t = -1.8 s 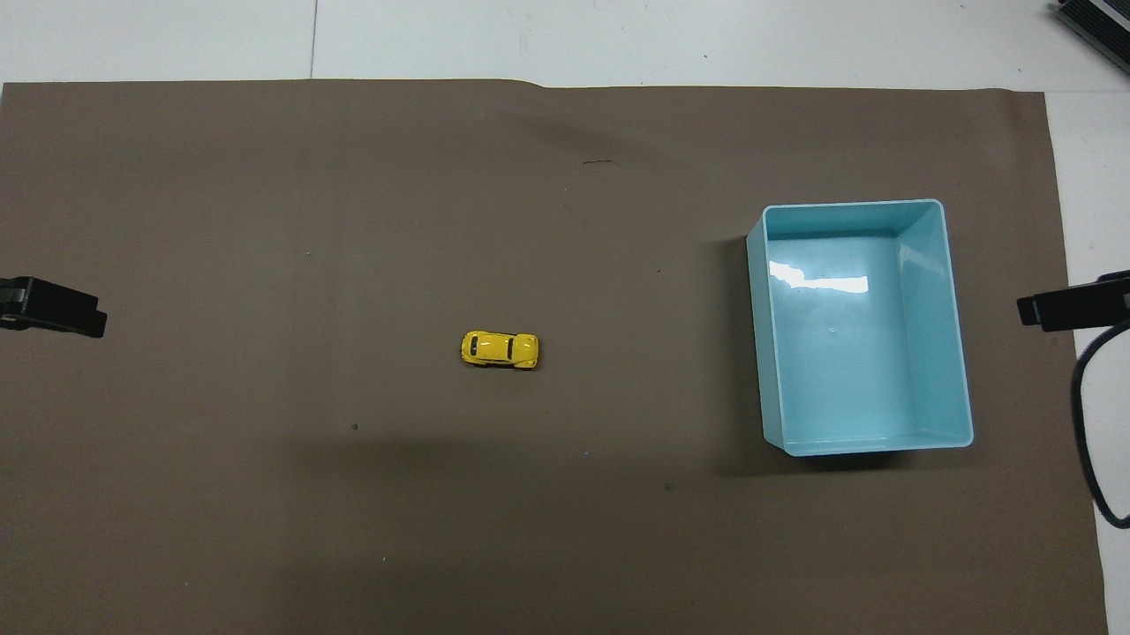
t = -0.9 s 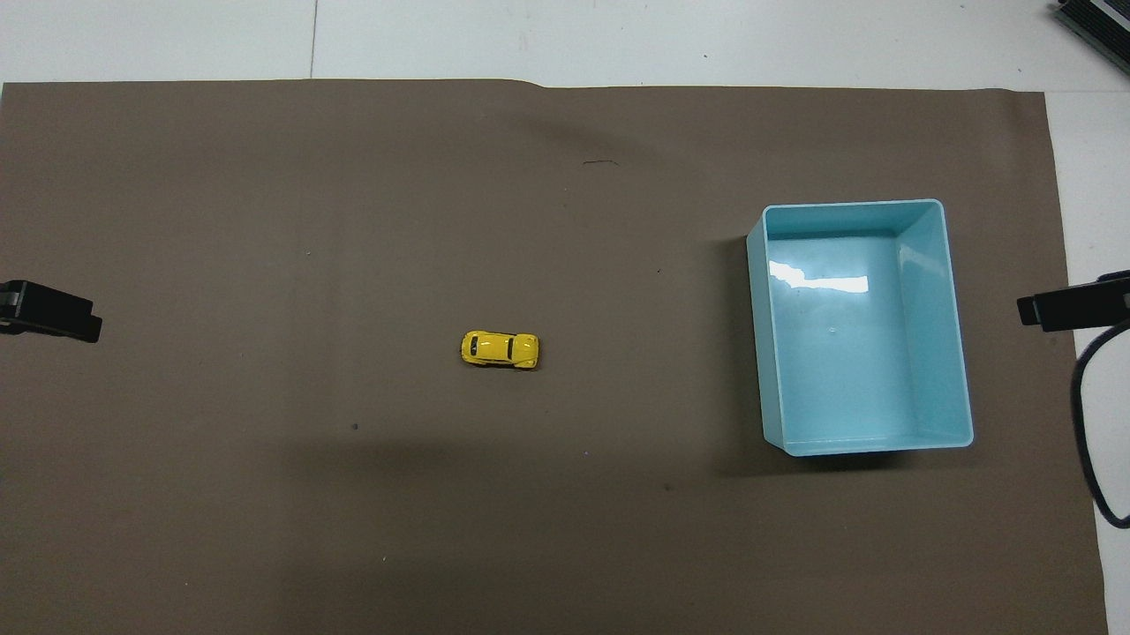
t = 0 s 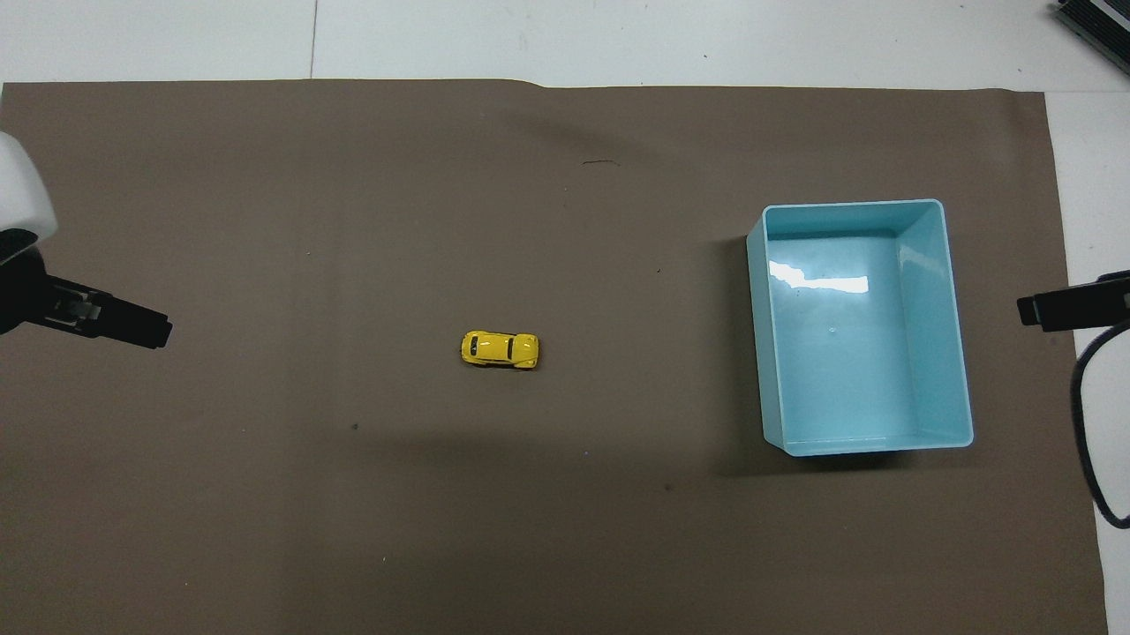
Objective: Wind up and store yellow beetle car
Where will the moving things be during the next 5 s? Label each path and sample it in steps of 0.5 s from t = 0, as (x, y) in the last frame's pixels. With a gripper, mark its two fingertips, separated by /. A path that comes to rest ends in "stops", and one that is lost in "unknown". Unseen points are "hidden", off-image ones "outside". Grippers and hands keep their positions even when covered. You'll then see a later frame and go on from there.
robot's left gripper: (156, 331)/(57, 307) (198, 354)/(120, 296) (236, 379)/(207, 293) (301, 378)/(287, 293) (351, 392)/(343, 313) (387, 384)/(381, 309) (445, 370)/(443, 301) (471, 373)/(467, 308) (499, 390)/(497, 327) (505, 392)/(504, 331) (501, 372)/(500, 340)

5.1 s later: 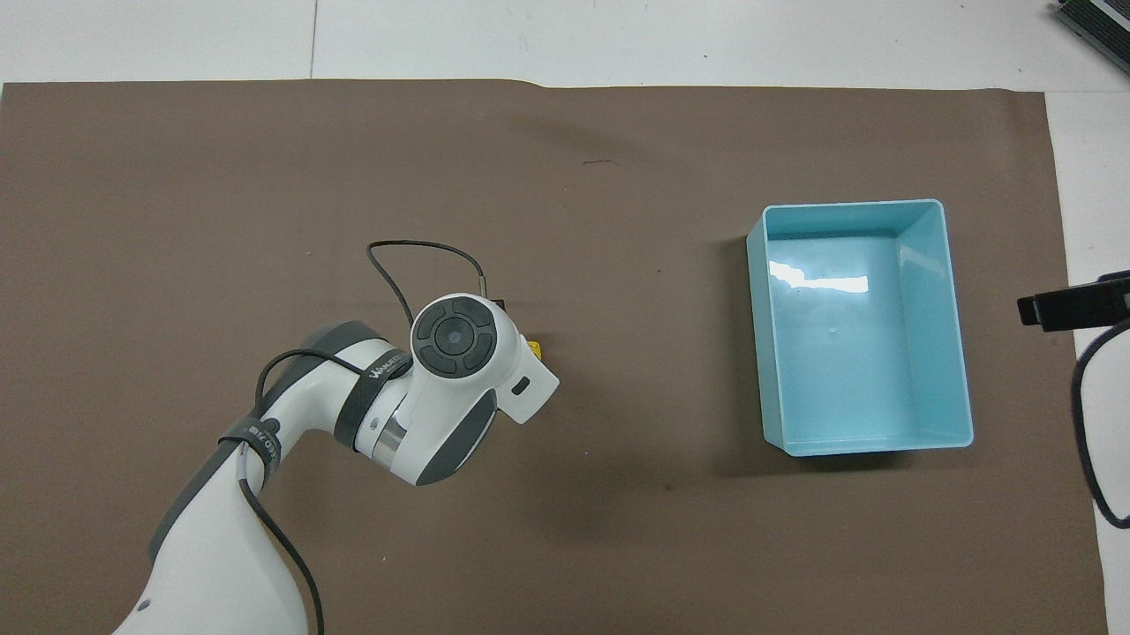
yellow beetle toy car: (501, 353) (501, 353) (488, 347) (470, 342) (445, 338) (428, 336) (419, 336) (468, 340) (634, 345) (710, 347) (711, 347)
robot's left gripper: (501, 370)/(500, 341) (500, 370)/(499, 341) (488, 364)/(487, 335) (467, 357)/(467, 328) (443, 354)/(443, 325) (423, 350)/(423, 322) (409, 348)/(410, 319) (410, 360)/(410, 305) (384, 341)/(366, 275) (369, 304)/(303, 274) (269, 277)/(189, 264)
robot's right gripper: outside/(1031, 310) outside/(1031, 310) outside/(1031, 310) outside/(1031, 310) outside/(1031, 310) outside/(1030, 311) (1128, 290)/(1027, 312) (1128, 290)/(1025, 312) (1123, 293)/(1021, 315) (1099, 311)/(1007, 348) (1033, 309)/(967, 381)

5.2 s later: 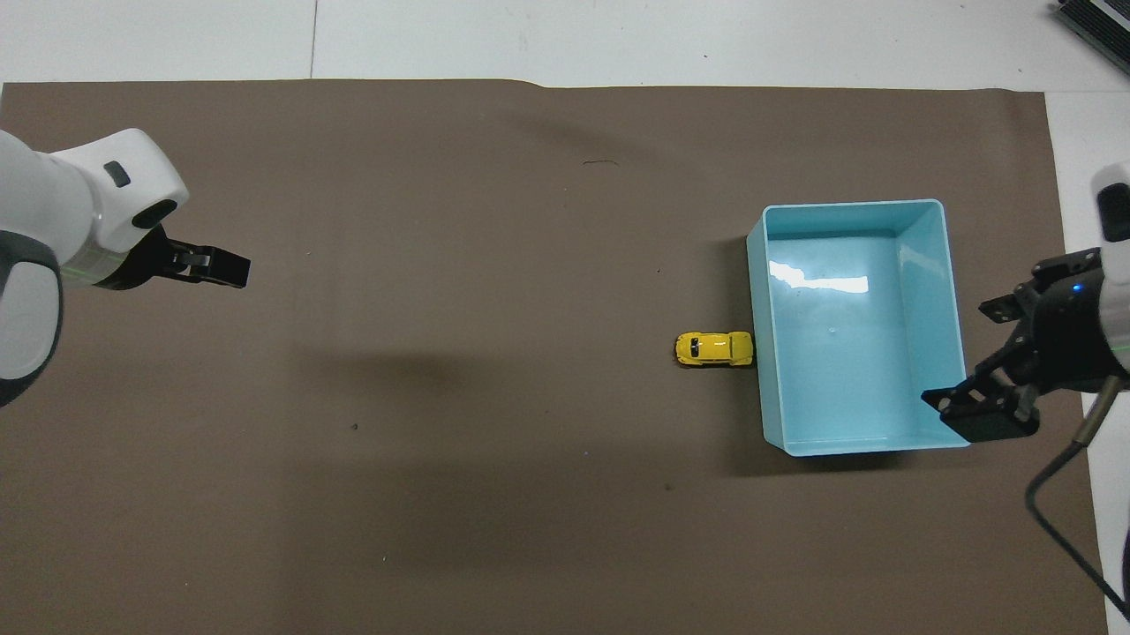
robot's left gripper: (235, 275)/(151, 265) (129, 273)/(38, 275) (103, 285)/(3, 286) (109, 284)/(10, 286) (106, 283)/(6, 287) (103, 283)/(2, 287) (110, 300)/(9, 303) (99, 304)/outside stops
robot's right gripper: (987, 316)/(935, 397) (923, 317)/(900, 408) (839, 309)/(828, 394) (786, 305)/(781, 382) (755, 312)/(750, 383) (739, 317)/(734, 383) (716, 320)/(713, 378) (721, 325)/(721, 369) (722, 331)/(721, 357) (718, 327)/(718, 353) (712, 309)/(713, 337)

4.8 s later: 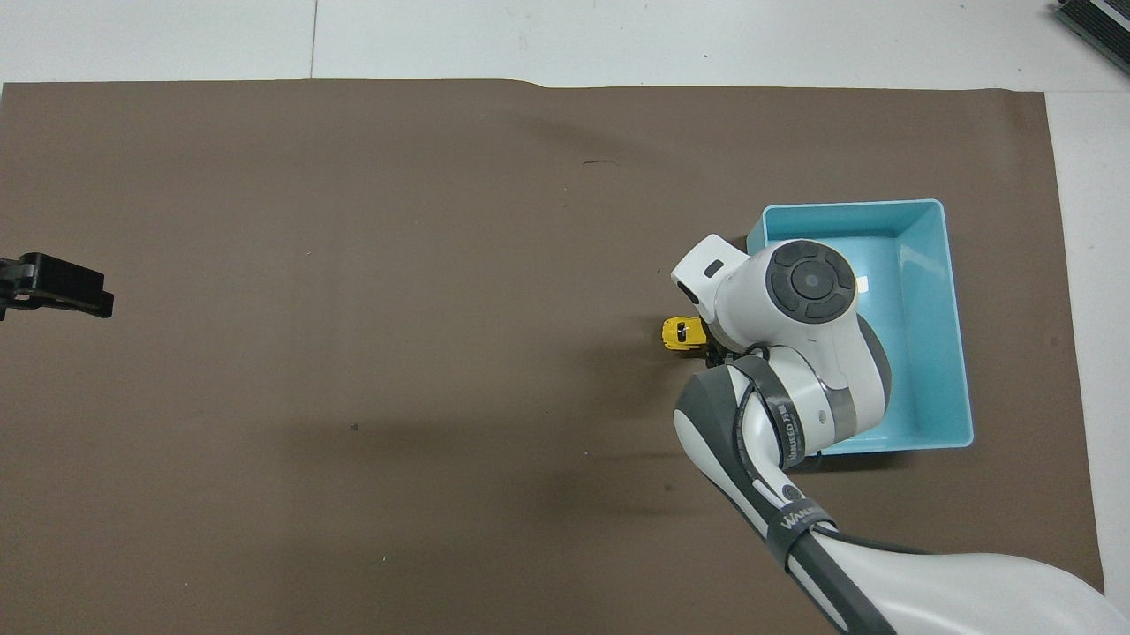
yellow beetle toy car: (703, 332) (726, 323) (813, 314) (867, 324) (848, 341) (833, 349) stops
robot's right gripper: (709, 316)/(710, 343) (736, 306)/(737, 336) (822, 295)/(825, 325) (875, 307)/(880, 335) (855, 324)/(859, 351) (850, 323)/(856, 364) (873, 281)/(872, 348) (952, 230)/(911, 299) (1028, 241)/(949, 283) (1070, 254)/(973, 260) (1119, 257)/(1015, 257)

